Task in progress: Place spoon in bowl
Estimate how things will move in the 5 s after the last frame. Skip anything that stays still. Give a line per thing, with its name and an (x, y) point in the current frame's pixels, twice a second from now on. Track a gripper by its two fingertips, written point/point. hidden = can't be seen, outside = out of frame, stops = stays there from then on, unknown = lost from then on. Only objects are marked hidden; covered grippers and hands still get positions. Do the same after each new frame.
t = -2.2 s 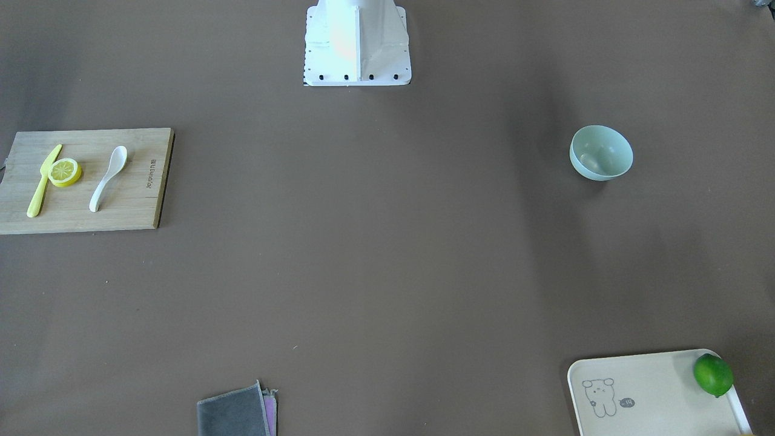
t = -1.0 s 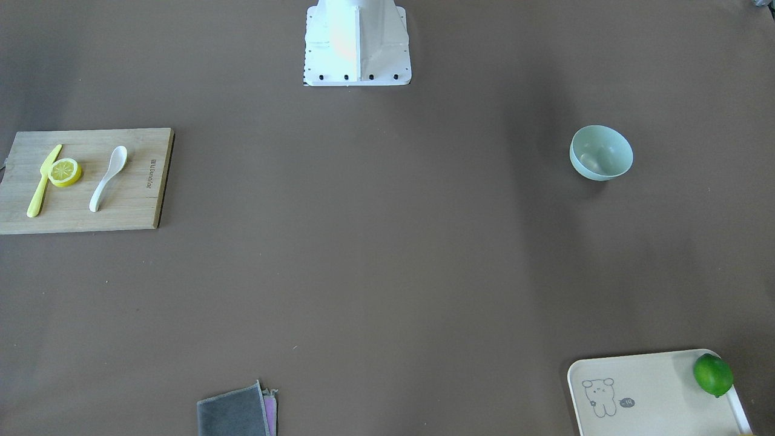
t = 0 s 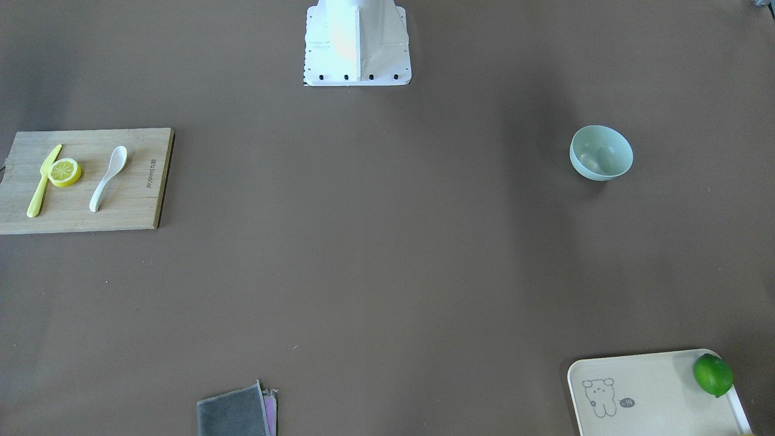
pale green bowl: (601, 153) (601, 153) (601, 153) (601, 153) (599, 153) (594, 154) (566, 156) (496, 153) (447, 152) (398, 150) (358, 149)
robot's left gripper: outside (735, 150)/(695, 147) (662, 158)/(625, 154) (645, 161)/(611, 157) (636, 161)/(611, 158) (622, 161)/(618, 161) (588, 159)/(587, 159) (495, 157)/(494, 157) (416, 147)/(415, 147) (394, 147)/(393, 147) (389, 149)/(388, 149)
robot's right gripper: outside outside outside outside outside outside outside (48, 137)/(5, 146) (80, 147)/(39, 151) (109, 171)/(73, 170) (111, 179)/(78, 176)

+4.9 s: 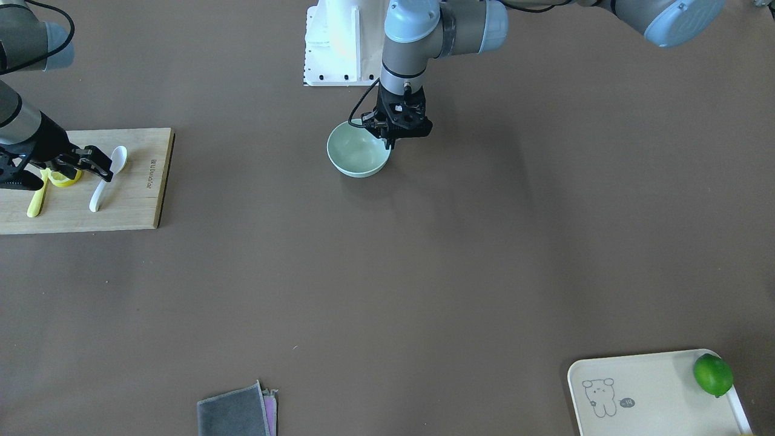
white spoon: (109, 176) (109, 176) (109, 176) (108, 176) (109, 175) (117, 174) (182, 167) (278, 156) (316, 149) (354, 143) (355, 152)
robot's left gripper: (390, 149)/(388, 149) (389, 149)/(387, 150) (389, 149)/(387, 150) (394, 143)/(378, 143) (427, 140)/(386, 140) (507, 146)/(464, 142) (626, 152)/(580, 143) (725, 161)/(676, 149) (740, 162)/(690, 150) stops
robot's right gripper: (110, 178)/(76, 175) (114, 182)/(83, 179) (117, 182)/(91, 179) (116, 182)/(94, 180) (112, 182)/(101, 181) (117, 181)/(114, 180) (181, 177)/(178, 177) (293, 156)/(291, 156) (349, 141)/(347, 140) (356, 147)/(353, 147) (354, 153)/(350, 152)

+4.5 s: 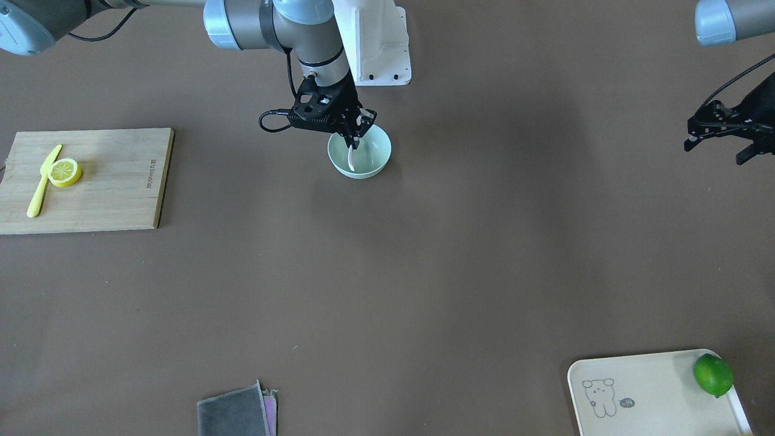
white spoon: (354, 143) (355, 151) (356, 160) stops
robot's left gripper: (737, 160)/(688, 148) (737, 156)/(690, 145) (748, 155)/(699, 144) outside/(745, 144) outside outside outside outside outside stops
robot's right gripper: (356, 147)/(353, 146) (354, 153)/(350, 152) (354, 151)/(320, 145) (216, 156)/(172, 153) (10, 173)/outside outside outside outside outside outside outside

